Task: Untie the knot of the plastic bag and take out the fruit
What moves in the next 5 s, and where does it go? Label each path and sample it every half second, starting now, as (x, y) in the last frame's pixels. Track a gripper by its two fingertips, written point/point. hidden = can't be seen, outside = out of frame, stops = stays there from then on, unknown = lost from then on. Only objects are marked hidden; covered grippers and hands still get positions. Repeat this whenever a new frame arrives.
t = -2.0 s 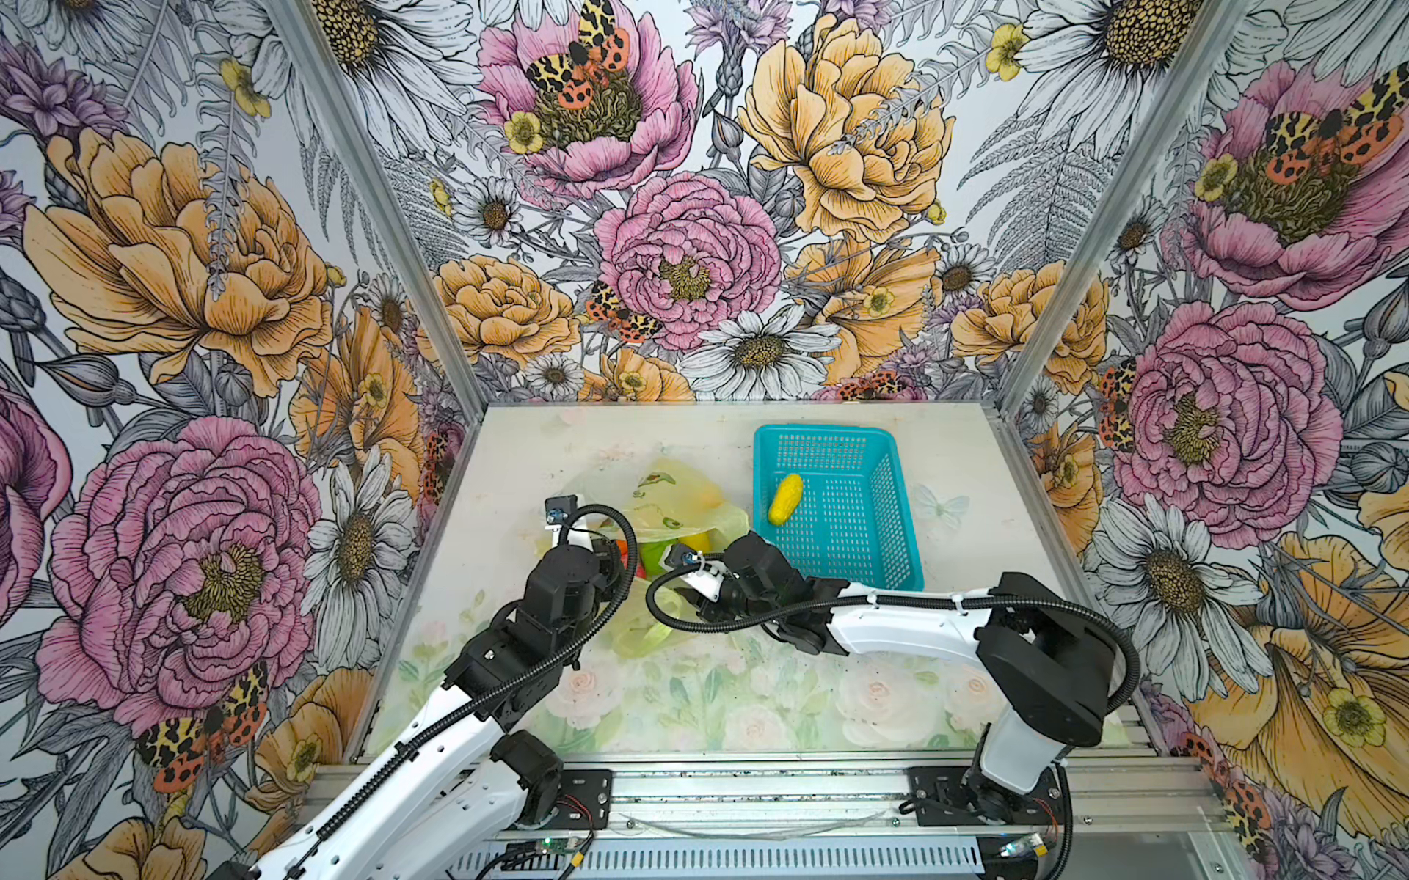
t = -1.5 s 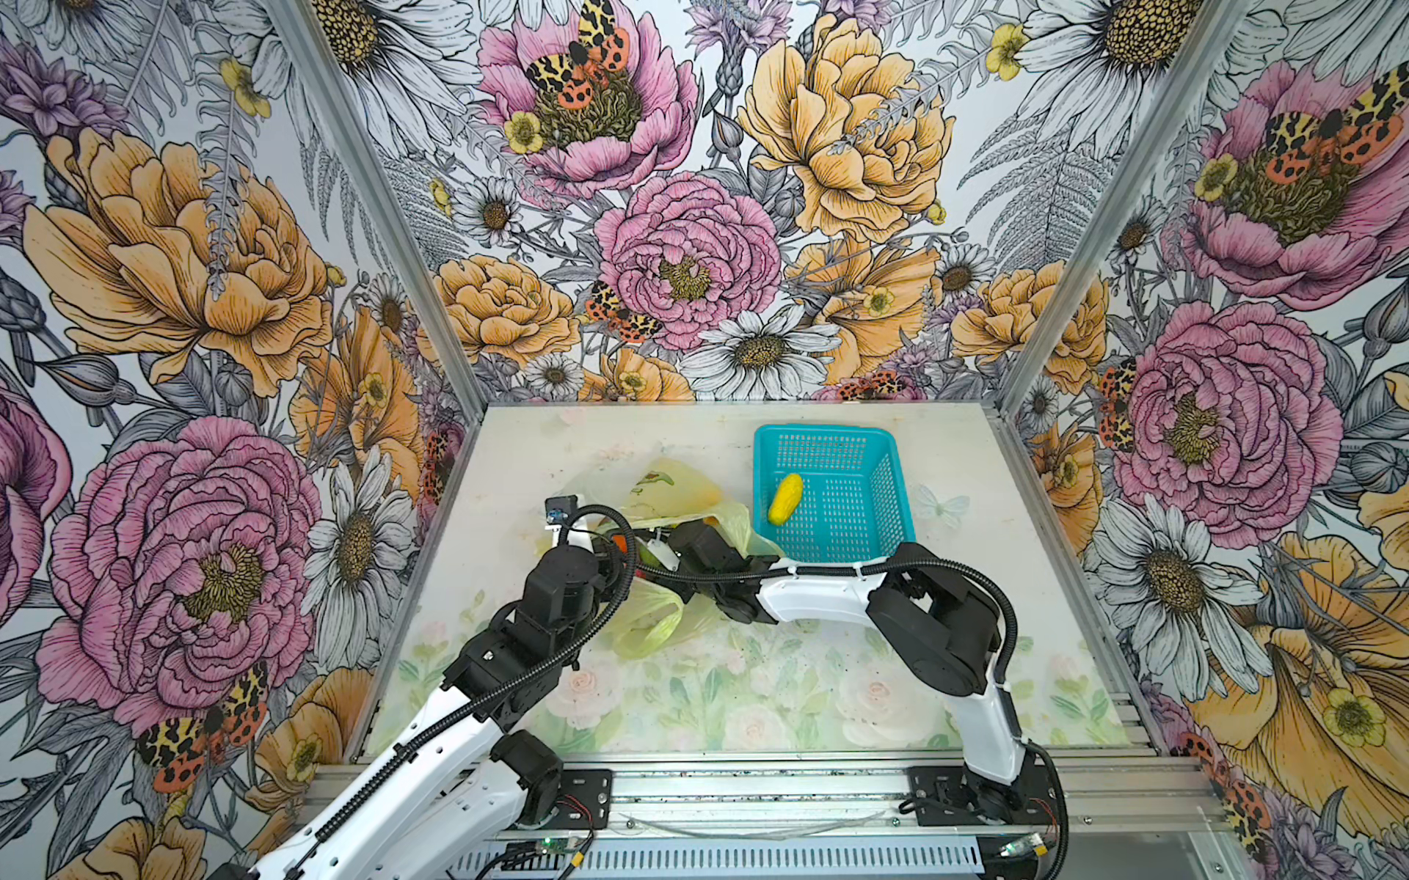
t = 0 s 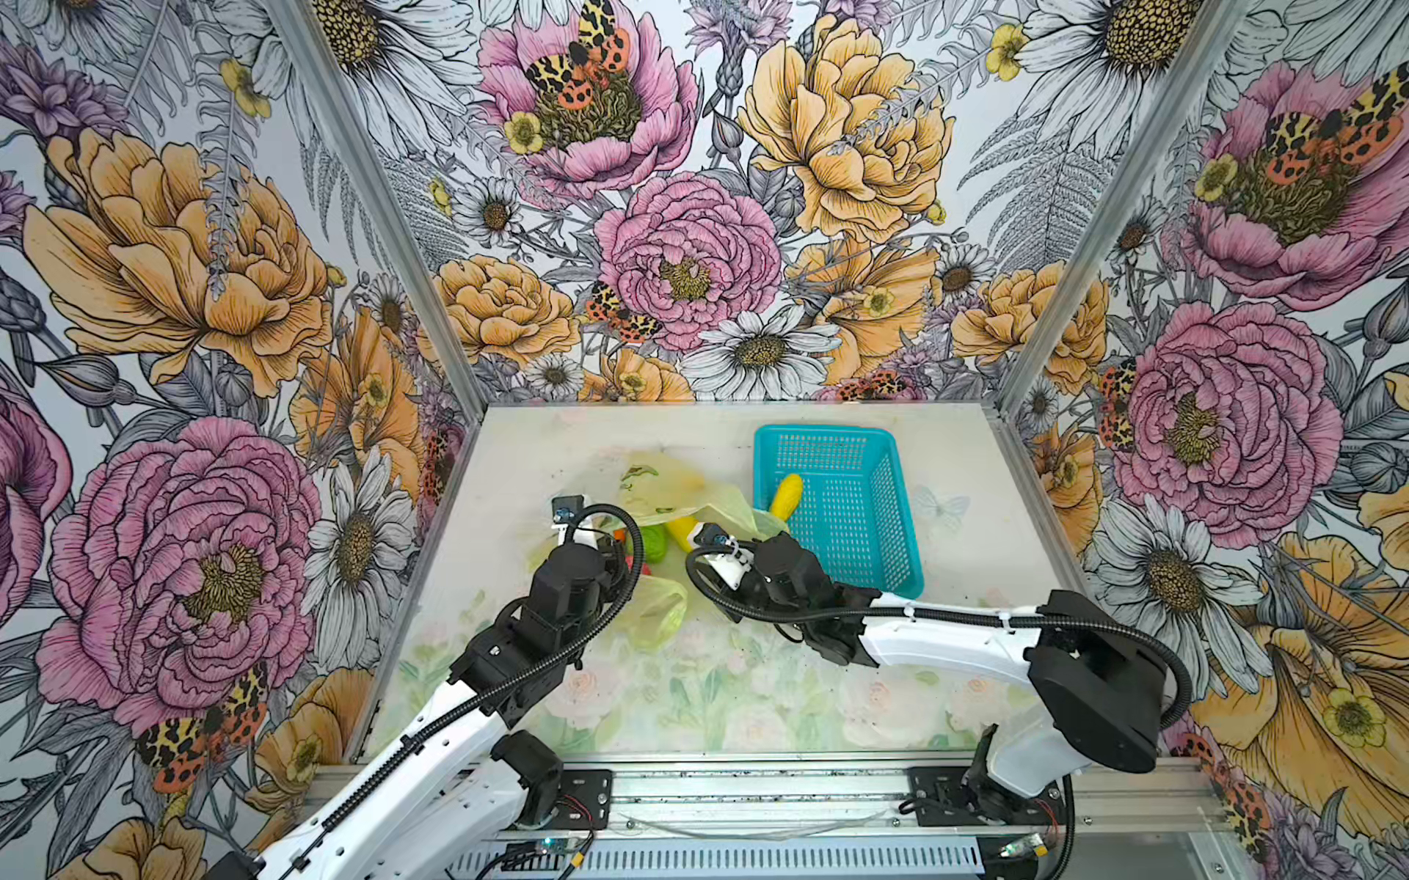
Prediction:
long bright yellow fruit: (685, 532) (685, 532) (685, 532) (685, 532) (685, 532) hidden hidden hidden hidden hidden (634, 508)
robot's right gripper: (694, 563)/(701, 554) (735, 572)/(740, 565) (802, 553)/(805, 549) (816, 508)/(832, 501) (710, 591)/(720, 571) (653, 552)/(676, 530) (632, 551)/(660, 529) (659, 559)/(666, 553) (659, 552)/(673, 539) (615, 524)/(654, 506) (627, 513)/(644, 506)

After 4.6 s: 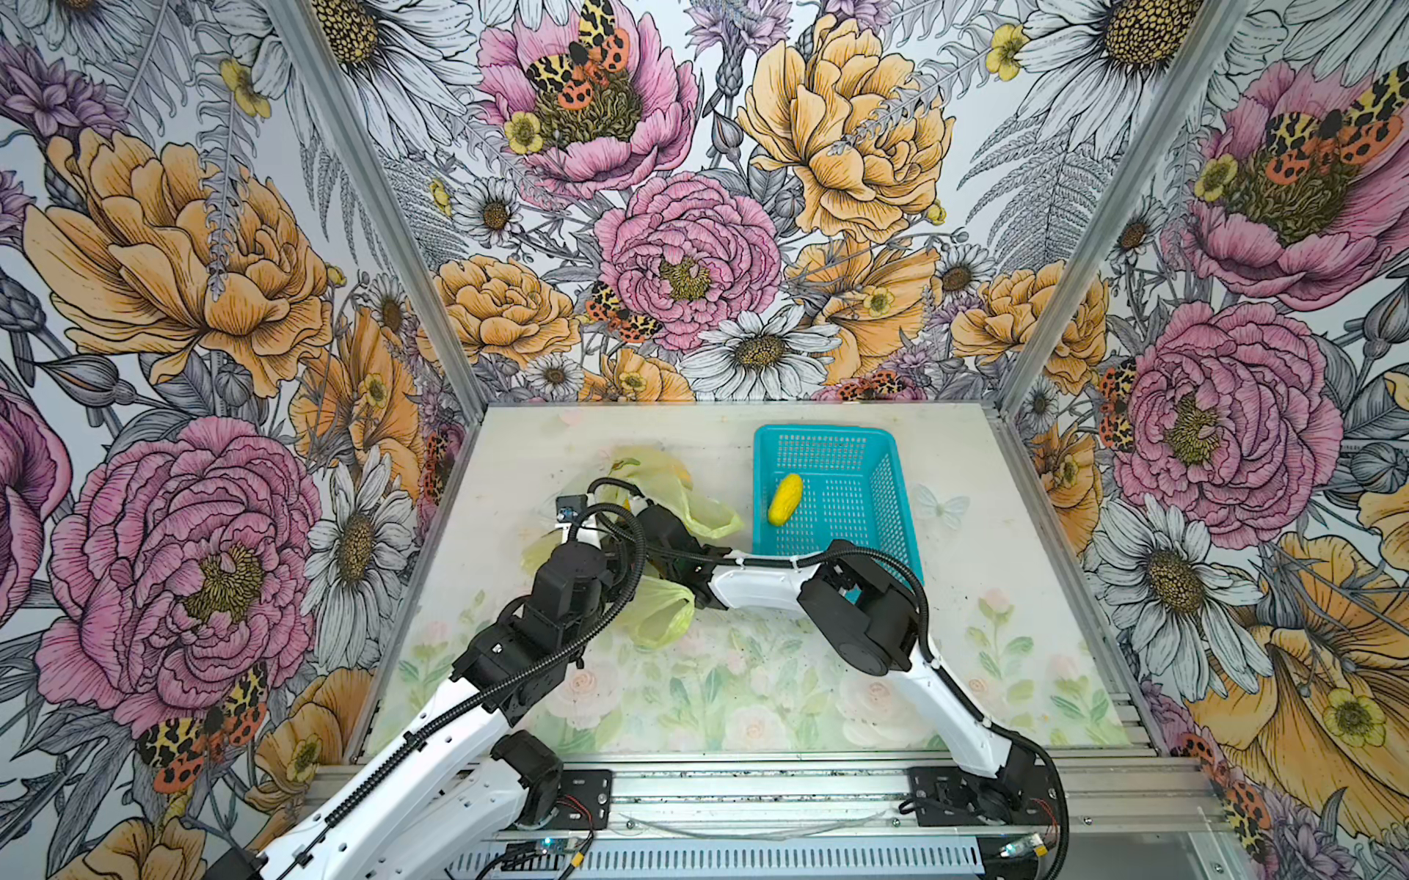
round green fruit: hidden hidden (656, 552) (656, 552) hidden hidden hidden hidden (874, 486) hidden (837, 497)
long bright yellow fruit: hidden (634, 508) (664, 521) (669, 521) hidden hidden hidden hidden (676, 528) stops
robot's right gripper: (612, 517)/(648, 503) (636, 515)/(651, 510) (675, 532)/(678, 531) (649, 535)/(683, 519) (639, 548)/(678, 531) (655, 548)/(677, 539) (668, 544)/(691, 531) (765, 549)/(788, 531) (857, 484)/(883, 486) (819, 484)/(842, 485) (820, 480)/(853, 482)

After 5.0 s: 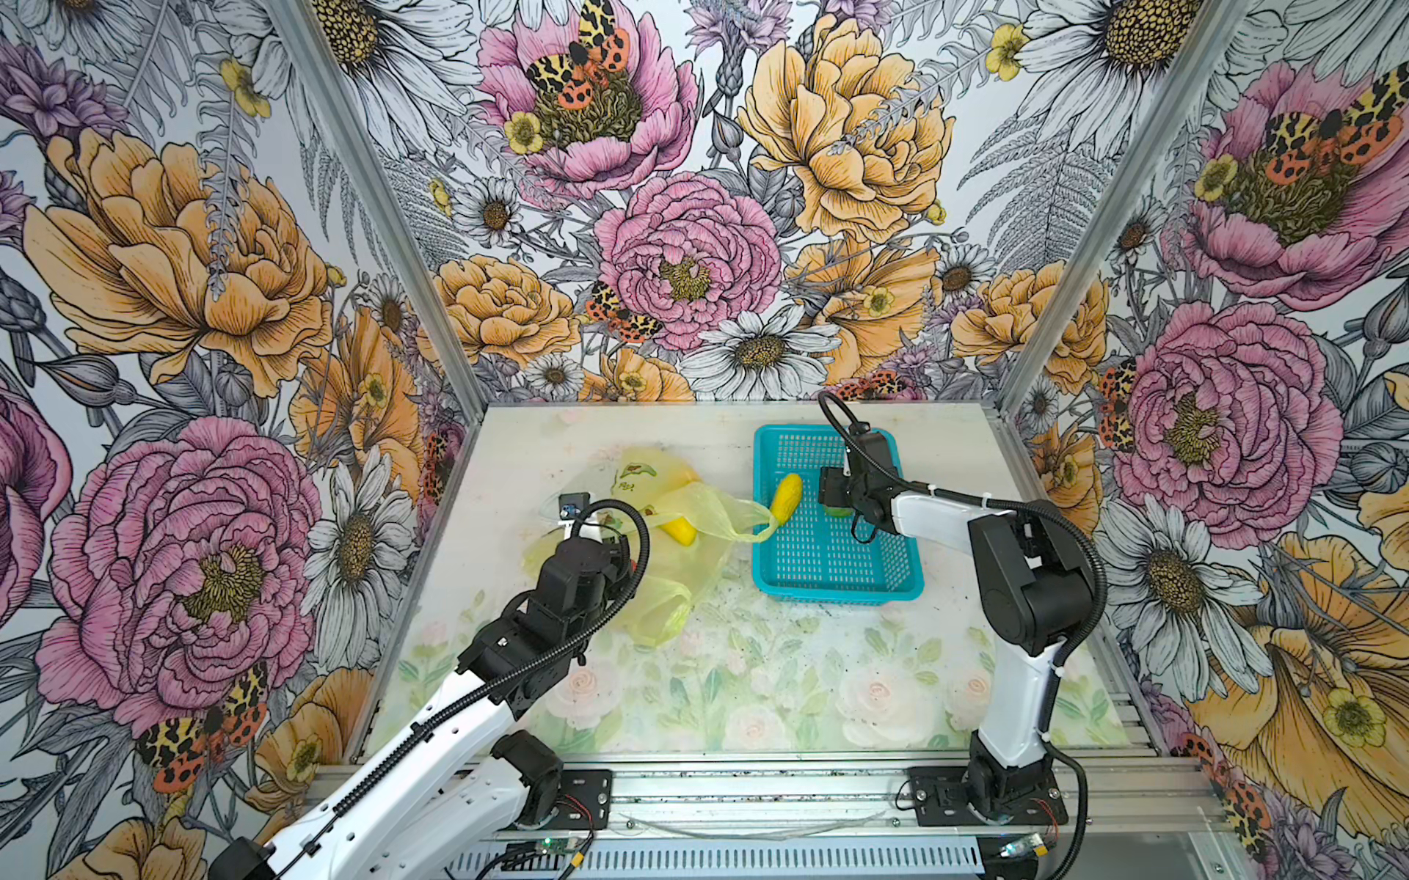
yellow-green plastic bag: (647, 543) (647, 543) (647, 543) (646, 543) (642, 550) (641, 577) stops
round red fruit: (623, 565) (623, 565) (623, 565) hidden hidden hidden (685, 616) hidden hidden (718, 585) (777, 548)
long orange-yellow fruit: hidden hidden hidden hidden (612, 619) (618, 647) stops
robot's left gripper: (611, 538)/(612, 538) (610, 538)/(612, 537) (609, 537)/(611, 537) (610, 537)/(612, 537) (614, 500)/(615, 499) (618, 539)/(619, 539) (620, 545)/(621, 545) (617, 546)/(618, 547) (618, 554)/(619, 555) (596, 546)/(597, 546) (633, 559)/(634, 559)
robot's right gripper: (820, 480)/(853, 482) (812, 478)/(841, 473) (735, 577)/(743, 564) (678, 553)/(685, 545) (677, 561)/(701, 538) (677, 594)/(700, 563) (664, 621)/(681, 580) (645, 627)/(661, 588) (660, 622)/(671, 596) (683, 597)/(699, 570) (749, 552)/(772, 529)

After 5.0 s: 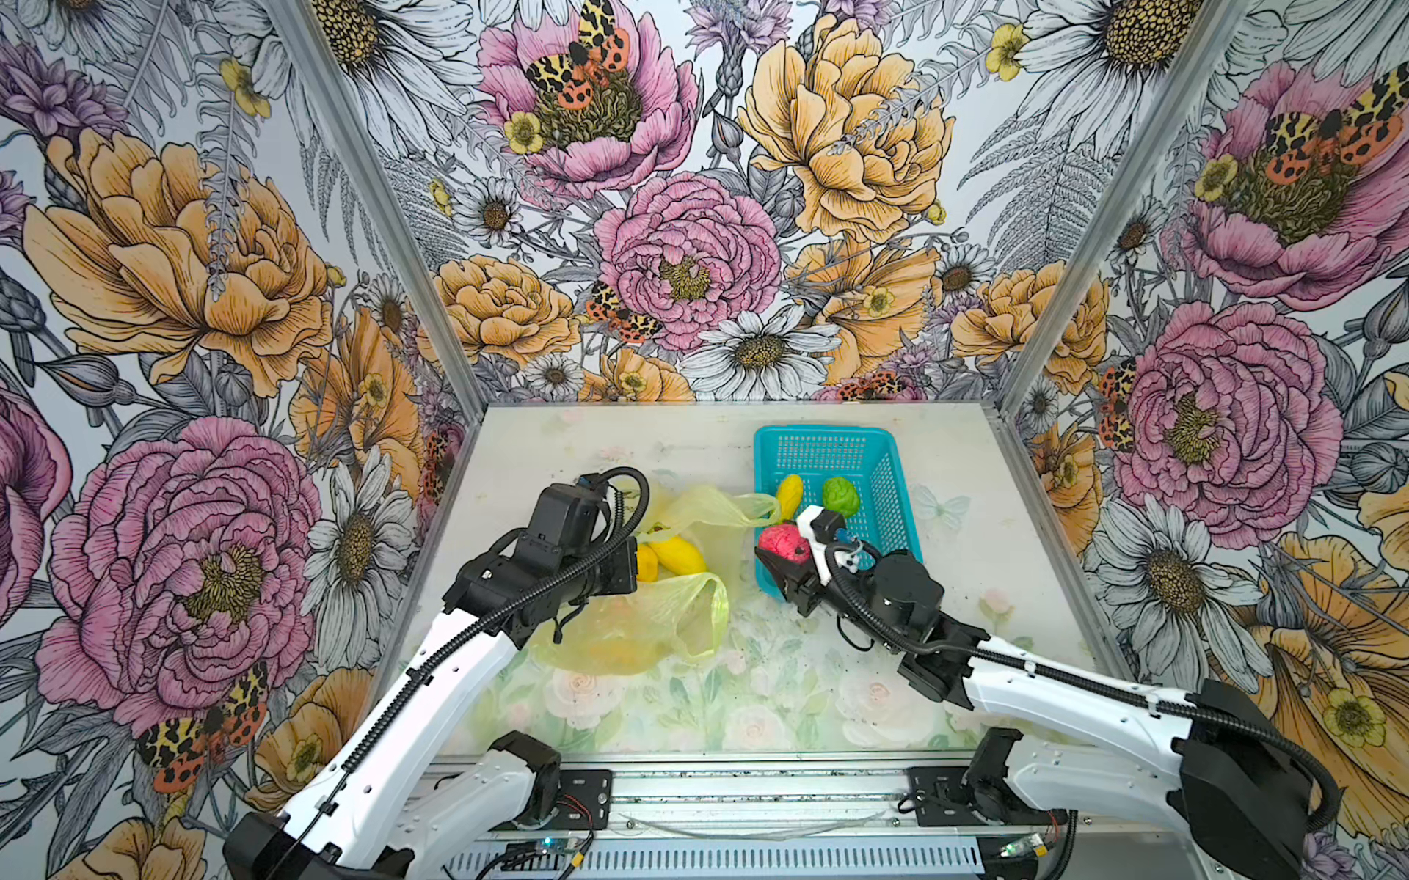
round red fruit: (782, 546) (827, 514) (823, 502) hidden (828, 524) stops
robot's right gripper: (758, 548)/(781, 525) (833, 497)/(860, 494) (806, 506)/(830, 506) (806, 514)/(842, 514) (822, 514)/(858, 507) (754, 592)/(768, 565) (694, 602)/(703, 577) (652, 643)/(659, 611) (651, 618)/(656, 606) (629, 656)/(639, 617) (611, 667)/(623, 618)

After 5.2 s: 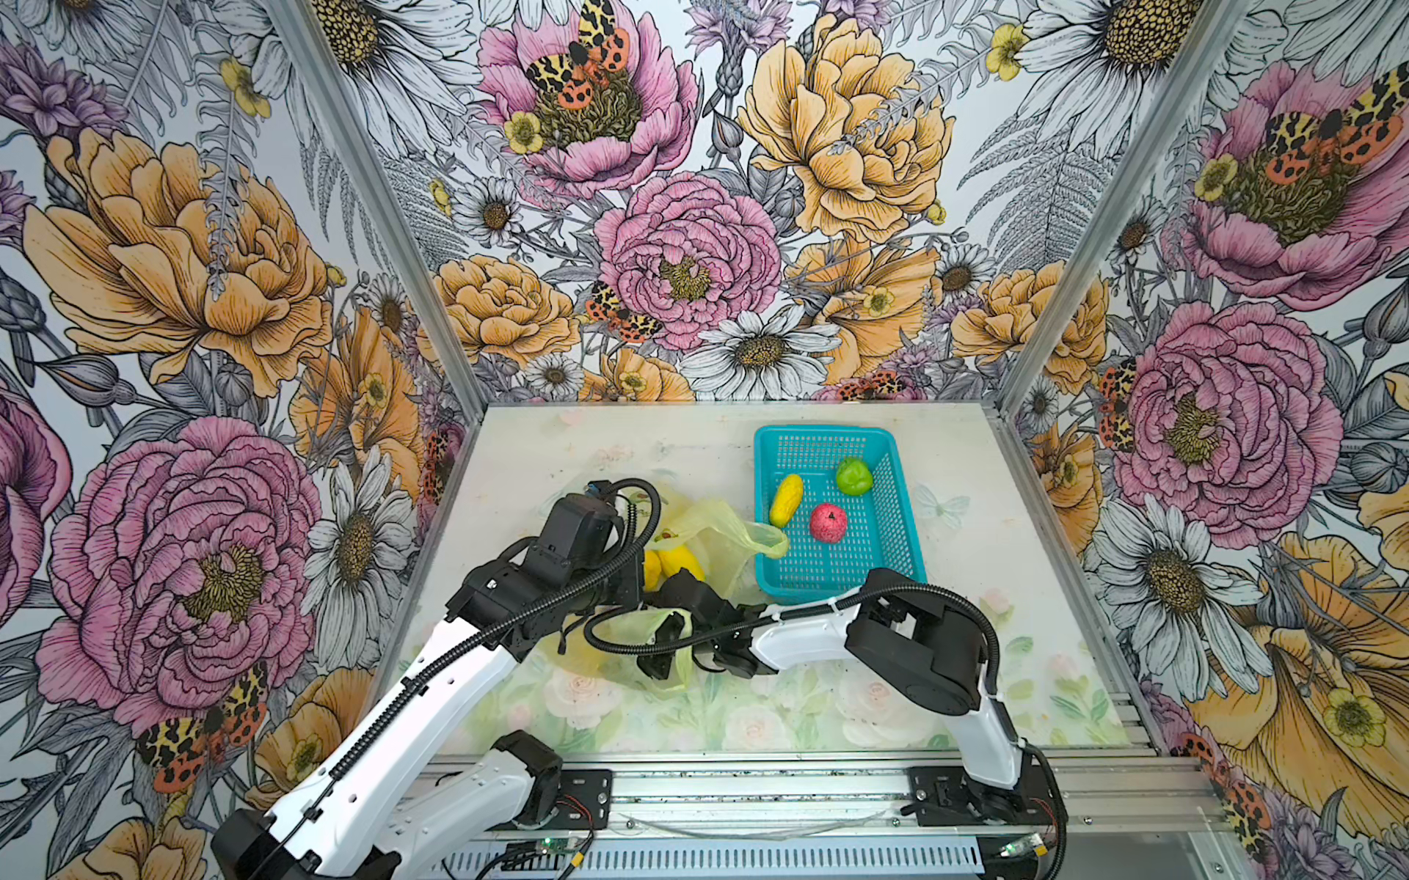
long orange-yellow fruit: (605, 653) hidden hidden hidden (663, 590) (718, 559) (815, 482) (832, 480) (837, 486) (828, 497) (828, 497)
robot's right gripper: (601, 669)/(616, 620) (591, 649)/(616, 603) (573, 624)/(598, 593) (622, 618)/(632, 604) (670, 610)/(680, 596) (736, 588)/(747, 574) (817, 510)/(831, 506) (831, 495)/(844, 497) (829, 503)/(857, 508) (838, 515)/(864, 516) (715, 606)/(728, 587)

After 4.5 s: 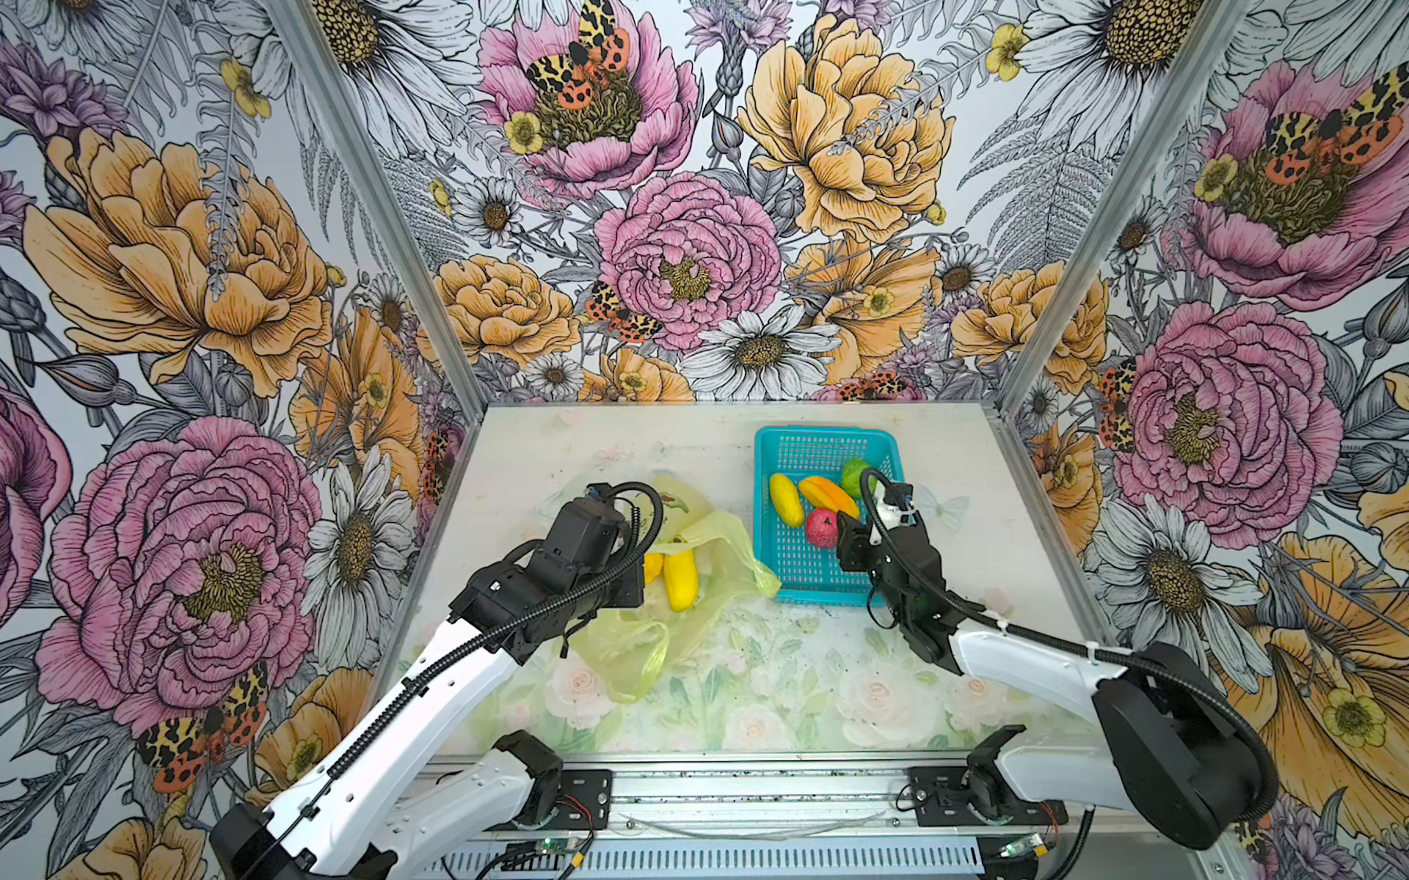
long bright yellow fruit: (680, 576) (680, 576) (680, 576) hidden (668, 570) (679, 559) (712, 558) (748, 559) (830, 513) (798, 517) (784, 532)
robot's left gripper: (633, 569)/(634, 569) (632, 568)/(633, 568) (634, 570)/(636, 570) (604, 552)/(605, 552) (587, 547)/(589, 547) (590, 548)/(591, 547) (594, 549)/(595, 549) stops
robot's right gripper: (838, 515)/(864, 516) (715, 606)/(728, 587) (667, 615)/(678, 598) (662, 578)/(691, 554) (668, 573)/(686, 560) (677, 568)/(690, 558) (689, 587)/(700, 574) (747, 567)/(760, 555) (845, 513)/(860, 511) (786, 516)/(798, 515) (773, 523)/(804, 520)

